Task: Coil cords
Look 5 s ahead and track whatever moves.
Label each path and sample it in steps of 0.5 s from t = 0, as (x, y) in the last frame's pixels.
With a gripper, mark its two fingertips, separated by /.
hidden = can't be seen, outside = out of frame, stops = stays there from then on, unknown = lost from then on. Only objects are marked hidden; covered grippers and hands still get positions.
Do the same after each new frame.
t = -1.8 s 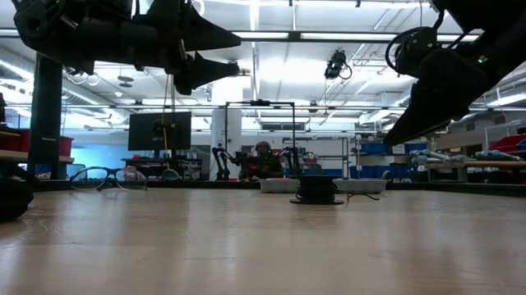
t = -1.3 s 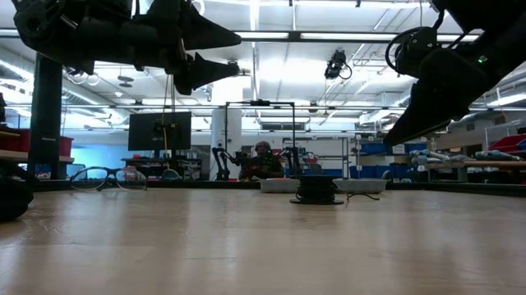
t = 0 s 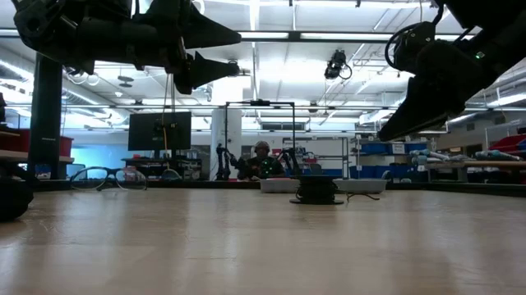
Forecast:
black spool: (316, 189) (316, 189) (316, 189) (316, 189) (312, 189) (287, 189) (265, 189) (253, 188) (250, 187) (248, 187) (244, 187)
black cord: (320, 190) (320, 190) (320, 190) (320, 190) (315, 190) (291, 190) (269, 190) (257, 189) (253, 188) stops
robot's left gripper: (237, 68)/(241, 38) (237, 69)/(241, 38) (241, 72)/(247, 36) (275, 112)/(294, 93) (287, 169)/(311, 164) (270, 182)/(292, 185) (250, 181)/(269, 187) (222, 173)/(241, 174) (227, 171)/(246, 171) (230, 171)/(248, 170) (229, 177)/(247, 177)
robot's right gripper: (379, 135)/(380, 138) (378, 134)/(379, 137) (374, 130)/(375, 133) (373, 130)/(374, 133) (374, 131)/(374, 134) (373, 130)/(374, 133) (352, 160)/(354, 162) (303, 162)/(304, 165) (269, 176)/(272, 176) (259, 204)/(264, 203) (262, 206)/(264, 206)

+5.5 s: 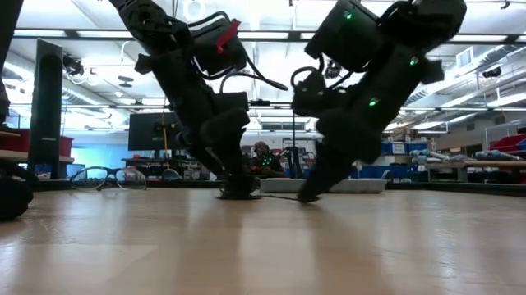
black spool: (240, 187) (239, 183) (243, 182) (232, 186) (231, 187) (233, 187) (233, 187) (231, 187) (226, 187) stops
black cord: (247, 188) (260, 185) (275, 188) (272, 191) (271, 192) (273, 192) (273, 192) (272, 192) (281, 193) (305, 195) (325, 197)
robot's left gripper: (223, 177)/(242, 180) (218, 178)/(238, 182) (218, 178)/(237, 182) (212, 179)/(233, 182) (213, 178)/(234, 181) (216, 177)/(237, 179) (216, 176)/(237, 178) (214, 177)/(234, 179) (205, 177)/(224, 183) stops
robot's right gripper: (306, 207)/(306, 207) (496, 186)/(496, 186) outside (411, 149)/(408, 148) (295, 185)/(299, 182) (276, 184)/(281, 183) (271, 180)/(276, 179) (248, 202)/(254, 200) (316, 212)/(316, 212) outside (459, 160)/(456, 159)

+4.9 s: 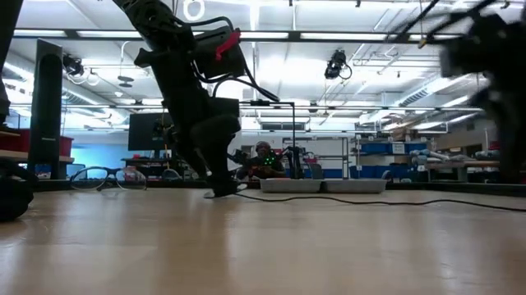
black spool: (224, 185) (222, 185) (222, 186) (217, 186) (210, 186) stops
black cord: (325, 197) (325, 197) (325, 198) (323, 198) (321, 197) (350, 200) (362, 199) (362, 199) (374, 195) (398, 200) (413, 202)
robot's left gripper: (204, 177)/(224, 183) (198, 182)/(222, 185) (196, 171)/(220, 171) (200, 174)/(224, 173) (189, 182)/(212, 184) (187, 182)/(210, 184) (192, 178)/(216, 178) stops
robot's right gripper: (518, 176)/(513, 175) (299, 162)/(303, 163) (240, 196)/(248, 193) (241, 197)/(249, 194) (264, 212)/(264, 211) (521, 180)/(521, 180) (355, 165)/(355, 165) (251, 199)/(258, 197) (279, 208)/(280, 208) (499, 198)/(499, 198) outside

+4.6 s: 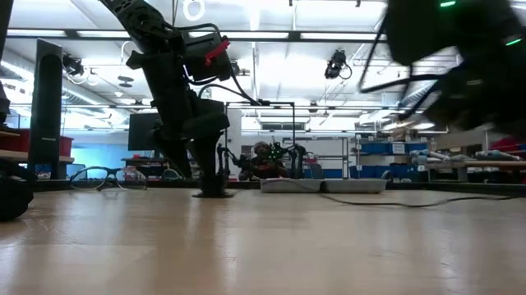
black cord: (403, 202) (415, 202) (415, 202) (421, 201) (427, 199) (431, 197) (431, 194) (431, 192) (431, 192) (437, 192) (456, 200)
robot's right gripper: outside outside (298, 144)/(300, 145) (224, 197)/(234, 194) (302, 214)/(302, 214) outside outside/(524, 169) (294, 162)/(296, 164) (217, 200)/(226, 199) (336, 204)/(336, 204) outside

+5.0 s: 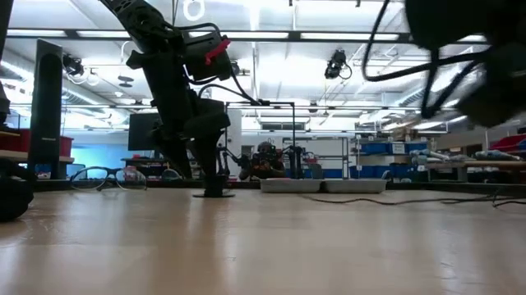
black cord: (456, 200) (464, 202) (456, 196) (456, 196) (456, 196) (464, 192) (476, 194) stops
robot's right gripper: outside outside (448, 144)/(446, 146) (278, 138)/(282, 147) (220, 199)/(230, 197) (318, 209)/(318, 209) outside outside (454, 147)/(450, 155) (298, 138)/(300, 143) (225, 180)/(231, 178)

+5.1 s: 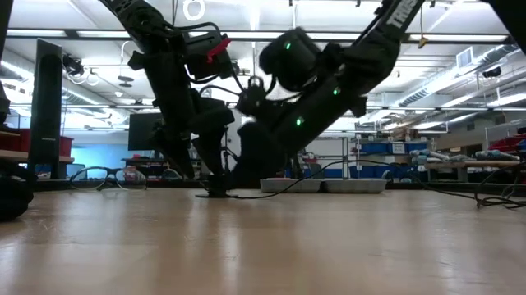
black spool: (216, 187) (218, 187) (214, 187) (216, 187) (216, 187) (216, 187) (216, 187) (215, 187) (227, 178) (225, 185) (224, 187)
black cord: (475, 192) (477, 192) (479, 193) (450, 186) (431, 180) (437, 178) (449, 177) (460, 176) (488, 188) (464, 199) (456, 202)
robot's left gripper: (193, 178)/(218, 176) (190, 178)/(215, 177) (187, 179)/(212, 179) (189, 179)/(214, 178) (189, 179)/(214, 178) (190, 179)/(215, 177) (192, 178)/(217, 176) (189, 178)/(213, 178) (192, 177)/(217, 176) (198, 173)/(223, 170) (212, 124)/(231, 113)
robot's right gripper: (222, 187)/(229, 185) (272, 213)/(272, 213) (435, 204)/(435, 204) outside (432, 120)/(430, 129) (282, 145)/(286, 150) (255, 202)/(258, 201) (362, 188)/(362, 188) outside (474, 160)/(473, 165) (366, 87)/(367, 95)

